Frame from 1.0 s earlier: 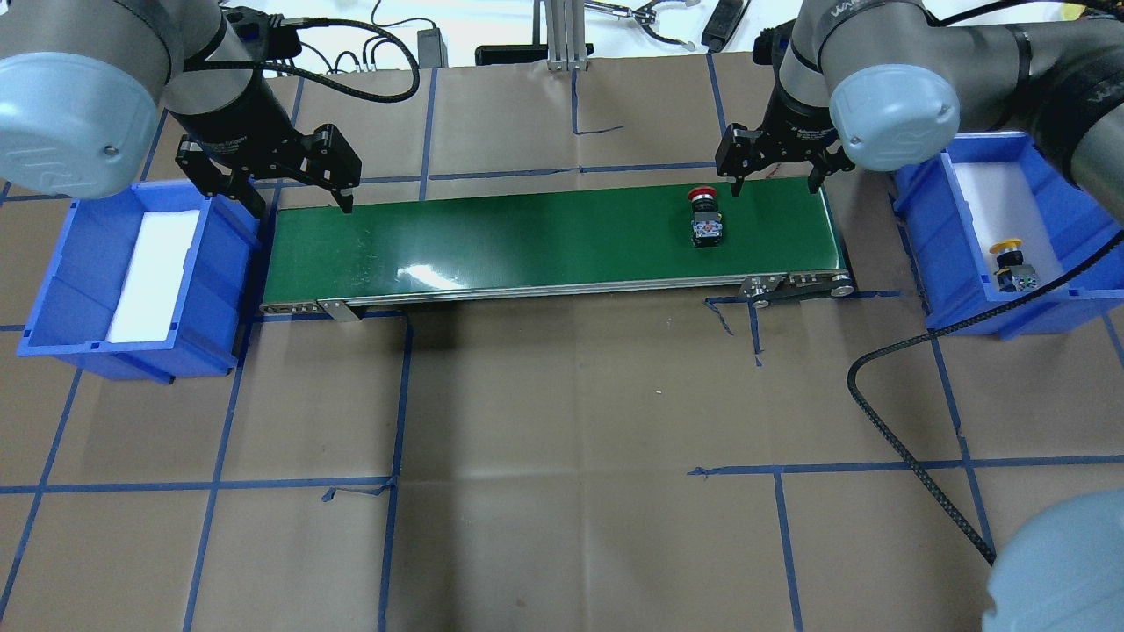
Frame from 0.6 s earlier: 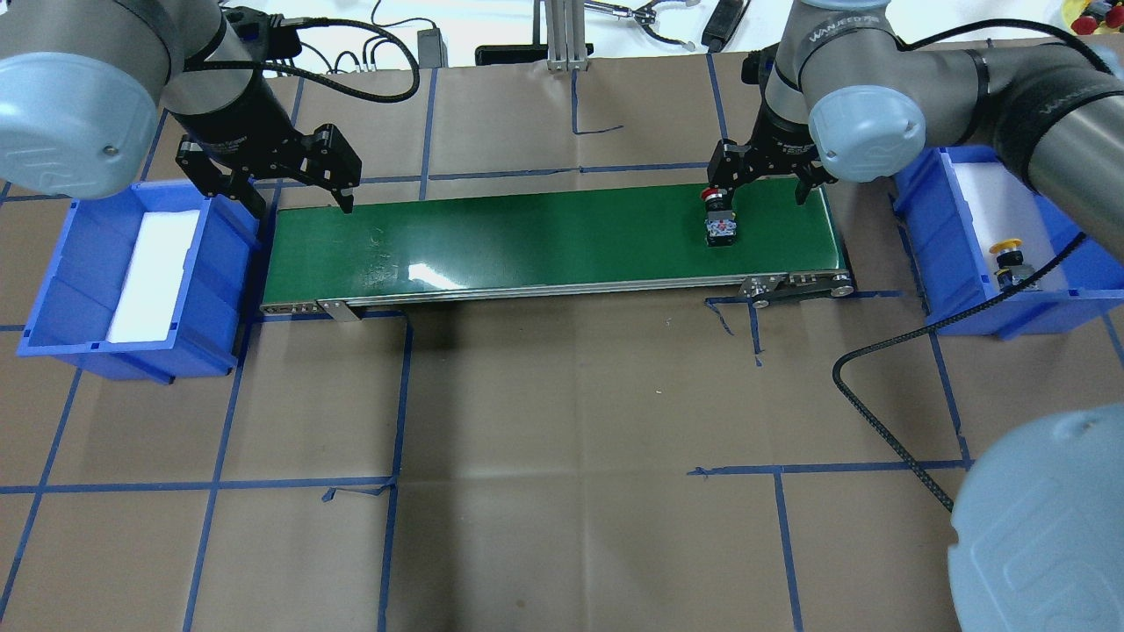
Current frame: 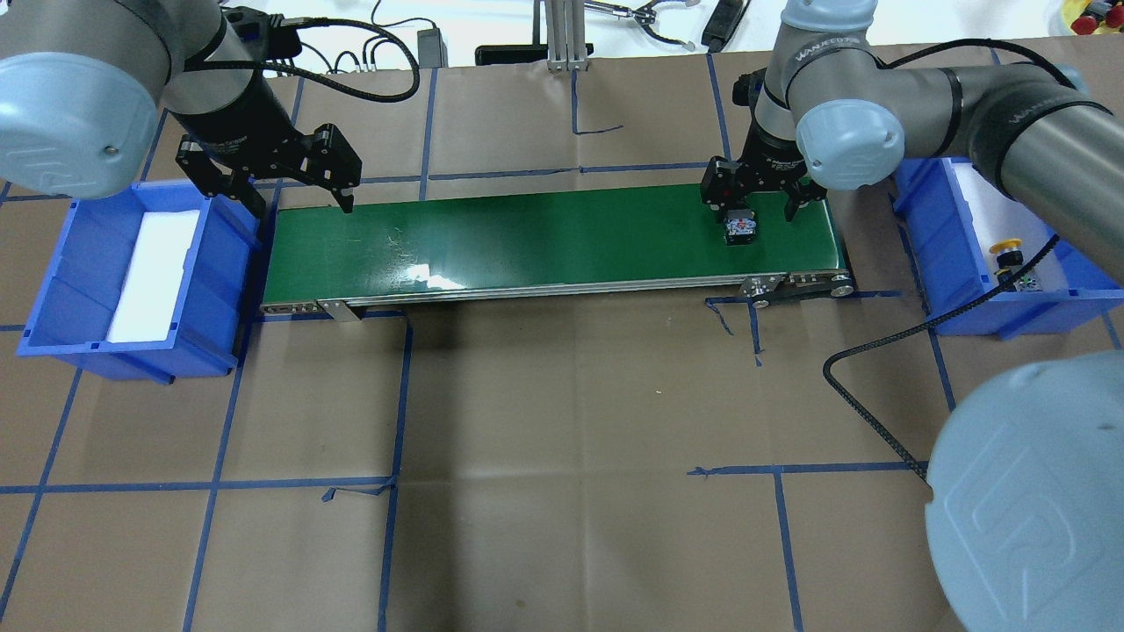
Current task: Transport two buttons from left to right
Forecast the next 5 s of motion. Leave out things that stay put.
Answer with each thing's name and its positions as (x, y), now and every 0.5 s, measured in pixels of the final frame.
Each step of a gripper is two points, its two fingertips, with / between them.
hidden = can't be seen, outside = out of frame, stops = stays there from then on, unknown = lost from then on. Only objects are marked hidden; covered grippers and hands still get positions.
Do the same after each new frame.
red-capped push button: (739, 216) (753, 214) (773, 191) (904, 120) (1018, 148) (1025, 178) (1008, 199) (996, 206) stops
robot's right gripper: (722, 216)/(786, 215) (727, 225)/(779, 224) (754, 207)/(783, 206) (880, 133)/(913, 132) (1019, 150)/(1051, 147) (1012, 187)/(1040, 186) (998, 210)/(1025, 208) (988, 218)/(1015, 216) (980, 202)/(1040, 196) (1004, 144)/(1078, 137) (972, 130)/(1065, 133)

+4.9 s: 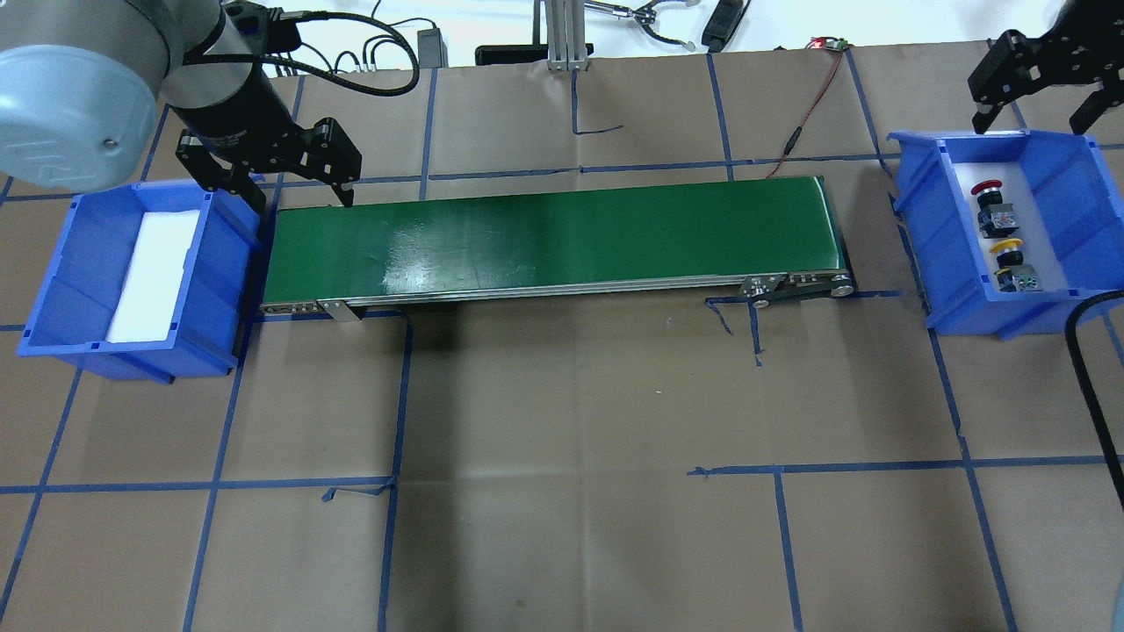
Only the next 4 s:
robot's right gripper: (981, 127)/(1072, 128) (891, 195)/(993, 202) (814, 234)/(910, 236) (747, 230)/(837, 233) (734, 203)/(822, 208) (744, 205)/(835, 208) stops

